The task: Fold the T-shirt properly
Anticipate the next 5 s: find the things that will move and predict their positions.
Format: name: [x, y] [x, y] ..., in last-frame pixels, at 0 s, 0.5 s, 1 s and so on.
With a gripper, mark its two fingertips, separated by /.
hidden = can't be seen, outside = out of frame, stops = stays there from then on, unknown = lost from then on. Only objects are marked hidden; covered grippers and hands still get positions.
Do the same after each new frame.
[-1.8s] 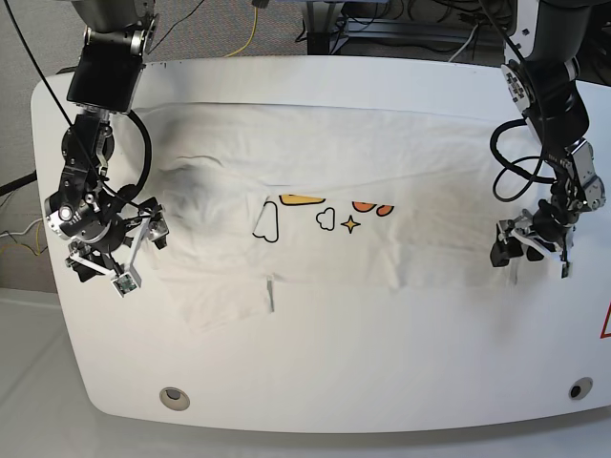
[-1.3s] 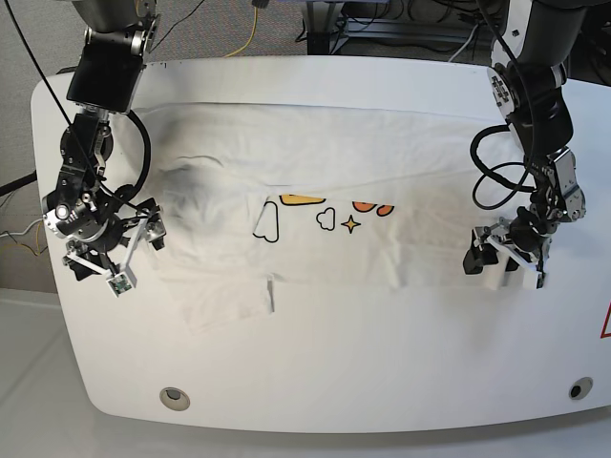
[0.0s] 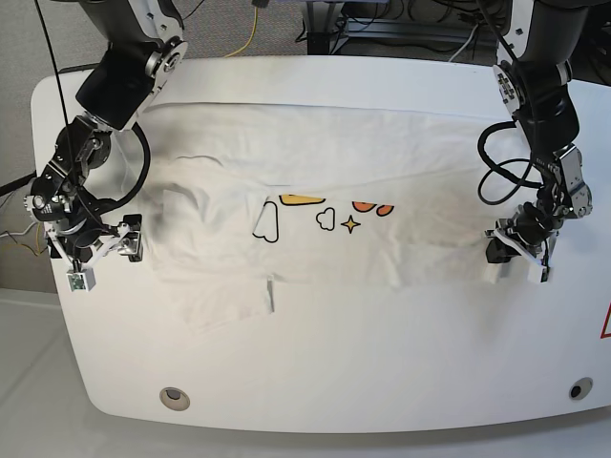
white printed T-shirt: [315, 199] [315, 199] [315, 199] [315, 199] [316, 199] [316, 199] [316, 198] [316, 198] [315, 200] [310, 203] [303, 203]
robot's left gripper: [496, 262]/[492, 263] [496, 262]/[492, 262] [496, 262]/[492, 263] [503, 260]/[499, 260] [502, 260]/[498, 260] [502, 260]/[498, 260] [501, 260]/[497, 260] [501, 260]/[497, 260] [501, 260]/[497, 260] [504, 261]/[500, 261] [517, 276]/[513, 275]
robot's right gripper: [139, 255]/[96, 255] [151, 256]/[111, 251] [163, 247]/[125, 241] [159, 243]/[122, 237] [176, 245]/[139, 239] [198, 245]/[159, 243] [204, 241]/[172, 241] [184, 237]/[182, 237] [183, 243]/[181, 243] [172, 256]/[170, 256] [161, 250]/[159, 251]

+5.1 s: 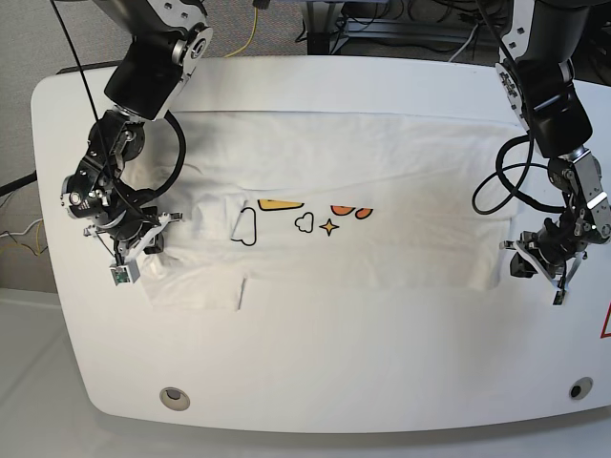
robot's left gripper: [519, 277]/[514, 277] [516, 271]/[512, 270] [521, 270]/[505, 268] [524, 270]/[491, 269] [504, 279]/[474, 284] [492, 281]/[462, 286] [483, 283]/[453, 288] [462, 281]/[448, 283] [456, 277]/[454, 277] [467, 275]/[465, 275] [472, 273]/[470, 273]

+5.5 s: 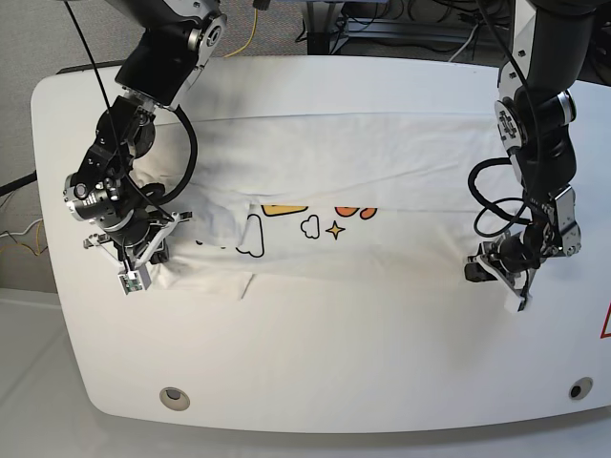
white printed T-shirt: [306, 202] [305, 199] [304, 196] [304, 191] [304, 186] [303, 180] [303, 175] [302, 171] stops
robot's left gripper: [473, 281]/[470, 281] [472, 277]/[470, 277] [494, 280]/[491, 279] [504, 278]/[501, 277] [504, 267]/[501, 266] [508, 260]/[505, 259] [516, 254]/[514, 253] [509, 231]/[507, 230] [507, 224]/[505, 223] stops
robot's right gripper: [162, 257]/[160, 257] [152, 259]/[150, 259] [148, 253]/[145, 253] [149, 240]/[146, 241] [142, 223]/[139, 224] [136, 208]/[134, 208] [128, 194]/[126, 195] [128, 173]/[126, 174] [133, 152]/[130, 152] [139, 138]/[137, 139] [150, 141]/[148, 142]

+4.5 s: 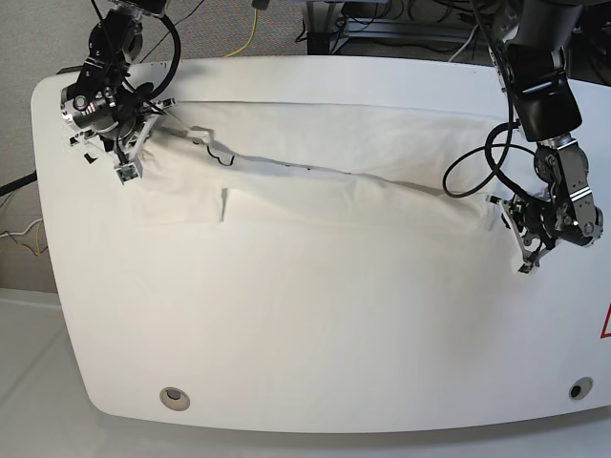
robot's left gripper: [507, 221]/[504, 220] [511, 223]/[508, 221] [512, 225]/[510, 224] [513, 227]/[511, 226] [514, 233]/[511, 232] stops
robot's right gripper: [139, 138]/[137, 139] [150, 141]/[148, 142] [159, 139]/[131, 147] [155, 150]/[110, 163] [145, 181]/[99, 194] [161, 210]/[118, 219] [161, 224]/[121, 225] [175, 222]/[138, 222] [181, 221]/[144, 220] [182, 218]/[166, 217] [175, 217]/[173, 217]

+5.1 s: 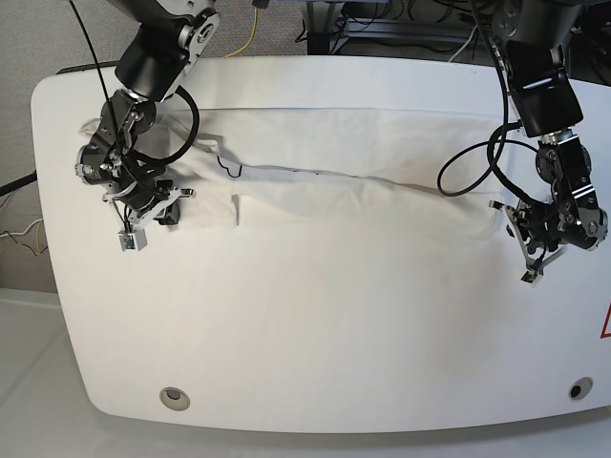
white printed T-shirt: [303, 169] [302, 169] [302, 169] [299, 175] [299, 173] [299, 172] [297, 169] [295, 166] [292, 166] stops
robot's left gripper: [512, 233]/[510, 232] [512, 233]/[510, 232] [512, 233]/[509, 232] [505, 234]/[502, 233] [498, 235]/[496, 234] [496, 235]/[493, 234] [495, 237]/[493, 236] [491, 238]/[489, 237] [492, 238]/[489, 237] [494, 248]/[490, 246] [509, 280]/[475, 265]
robot's right gripper: [174, 218]/[173, 217] [152, 220]/[151, 220] [127, 214]/[125, 214] [113, 195]/[111, 196] [140, 165]/[138, 165] [150, 150]/[149, 150] [153, 129]/[151, 129] [156, 117]/[154, 117] [171, 113]/[152, 116] [189, 115]/[141, 123] [189, 115]/[141, 123]

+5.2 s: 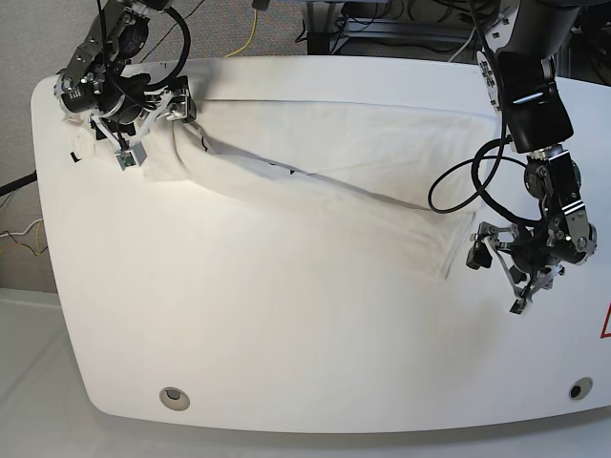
white printed T-shirt: [287, 167] [287, 167] [286, 168] [286, 168] [287, 167] [291, 165] [297, 165] stops
robot's left gripper: [506, 281]/[472, 267] [482, 258]/[450, 251] [458, 265]/[426, 260] [433, 267]/[402, 262] [429, 254]/[428, 253] [442, 253]/[440, 253] [454, 251]/[453, 250] [451, 268]/[449, 267] [445, 266]/[443, 266] [441, 266]/[439, 265] [436, 246]/[434, 245]
robot's right gripper: [189, 115]/[141, 123] [188, 117]/[140, 125] [188, 118]/[140, 125] [188, 118]/[140, 125] [188, 119]/[140, 127] [187, 121]/[139, 129] [188, 124]/[139, 131] [193, 130]/[145, 137] [208, 136]/[159, 146] [206, 142]/[157, 152] [206, 142]/[157, 152]

